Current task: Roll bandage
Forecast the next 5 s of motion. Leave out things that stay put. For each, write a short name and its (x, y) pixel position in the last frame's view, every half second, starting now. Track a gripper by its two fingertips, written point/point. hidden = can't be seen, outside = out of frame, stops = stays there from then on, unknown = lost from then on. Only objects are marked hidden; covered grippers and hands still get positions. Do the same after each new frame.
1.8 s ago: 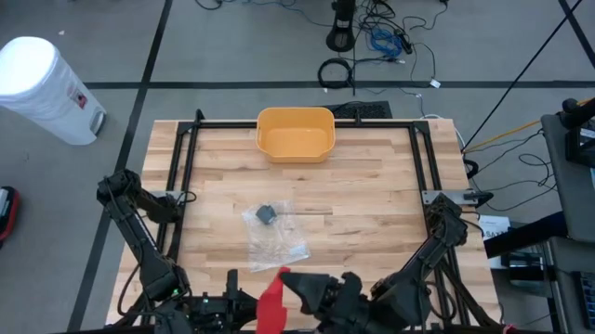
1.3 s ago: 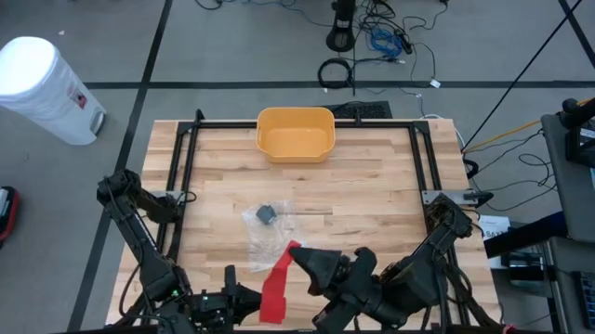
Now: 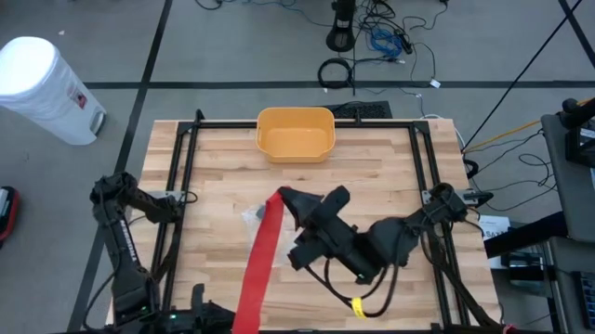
red bandage: (259, 266) (255, 269) (252, 278) (249, 308) (240, 331) (240, 326) (247, 328) (250, 324) (254, 321) (258, 319) (261, 320)
robot's left gripper: (243, 320)/(243, 323) outside outside outside (235, 332)/outside (237, 332)/outside (244, 325)/(244, 328) (249, 321)/(249, 324) (249, 332)/outside stops
robot's right gripper: (280, 187)/(280, 187) (270, 196)/(270, 195) (276, 201)/(277, 194) (293, 234)/(293, 220) (279, 302)/(279, 287) (265, 324)/(263, 307) (261, 324)/(259, 307) (258, 318)/(257, 305) (261, 302)/(261, 302) (271, 304)/(271, 304) (280, 309)/(280, 309)

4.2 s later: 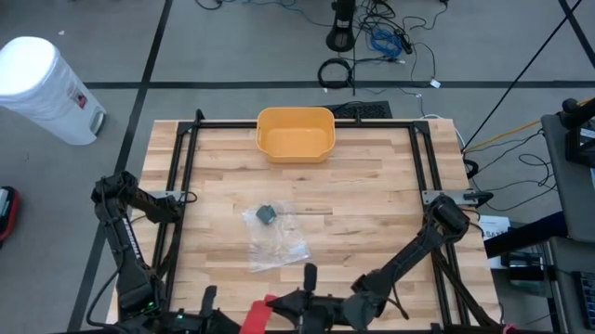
red bandage: (256, 319) (259, 319) (262, 320) (265, 321) (267, 322) (265, 323) (269, 319) (266, 314) (259, 317) (255, 322) (253, 330)
robot's left gripper: outside outside (251, 327)/(250, 330) (254, 323)/(253, 326) (260, 306)/(259, 310) (260, 304)/(260, 307) (257, 317)/(256, 320) (248, 327)/(247, 330) outside outside (244, 332)/outside
robot's right gripper: (266, 304)/(266, 304) (272, 301)/(272, 301) (282, 311)/(282, 311) (286, 321)/(286, 321) outside outside (286, 308)/(286, 308) (280, 291)/(280, 291) (273, 298)/(274, 296) (278, 302)/(280, 291) (284, 307)/(285, 296)

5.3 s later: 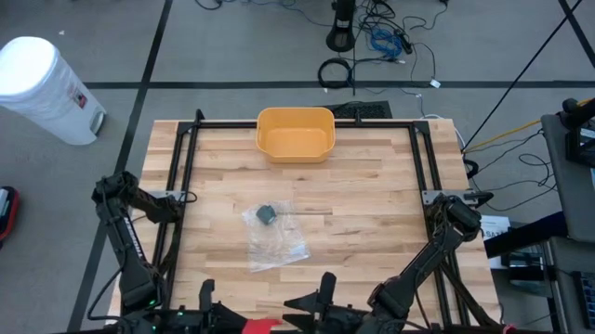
red bandage: (258, 328) (258, 325) (258, 326) (260, 325) (262, 322) (265, 320) (267, 318) (268, 316) (267, 317) (270, 319) (271, 320)
robot's left gripper: (251, 326)/(251, 329) (252, 325)/(252, 328) (252, 324)/(252, 327) (255, 321)/(255, 325) (259, 316)/(259, 320) (262, 307)/(262, 311) (262, 307)/(262, 311) (262, 307)/(262, 311) (262, 310)/(262, 314) stops
robot's right gripper: (283, 313)/(284, 302) (278, 323)/(278, 310) (275, 317)/(276, 304) (266, 316)/(266, 303) (264, 312)/(264, 312) (264, 314)/(264, 314) (268, 322)/(268, 313) (283, 316)/(283, 302) (306, 323)/(307, 309) (297, 321)/(297, 307) (293, 326)/(293, 311)

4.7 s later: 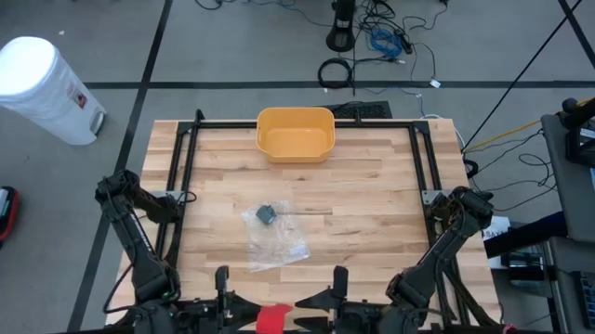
red bandage: (271, 319) (271, 321) (277, 321) (277, 322) (279, 325) (281, 328) (286, 329) (292, 329) (292, 332) (292, 330) (292, 325)
robot's left gripper: (266, 310)/(266, 314) (268, 310)/(268, 314) (275, 309)/(275, 313) (275, 310)/(275, 314) (275, 310)/(275, 316) (263, 306)/(263, 323) (259, 316)/(260, 331) outside (270, 332)/(269, 332) outside/(283, 332) outside/(283, 327)
robot's right gripper: (295, 319)/(295, 305) (291, 326)/(290, 312) (286, 326)/(286, 312) (284, 325)/(284, 315) (284, 320)/(284, 319) (286, 325)/(286, 323) (290, 332)/(290, 331) outside outside (296, 332)/(296, 331) (300, 326)/(300, 324)

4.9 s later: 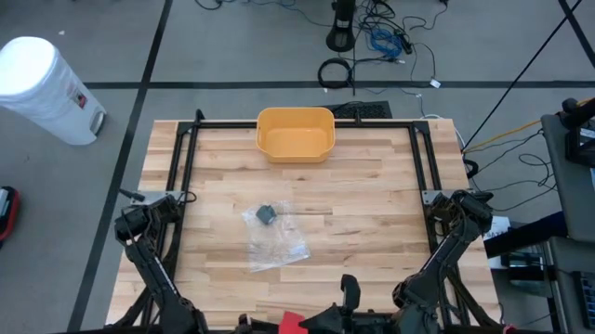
robot's left gripper: outside/(283, 328) (292, 318)/(287, 309) (293, 313)/(287, 303) (296, 313)/(290, 304) (295, 330)/(291, 320) (299, 325)/(295, 317) (299, 325)/(297, 321) outside outside outside outside

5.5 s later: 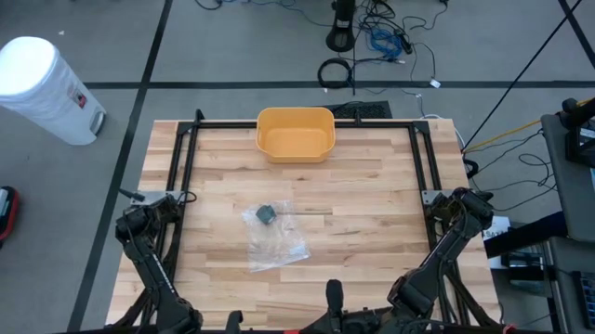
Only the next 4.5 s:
robot's left gripper: outside (285, 332)/outside (279, 316)/(283, 325) (274, 321)/(278, 331) (268, 320)/(273, 332) outside outside outside outside outside

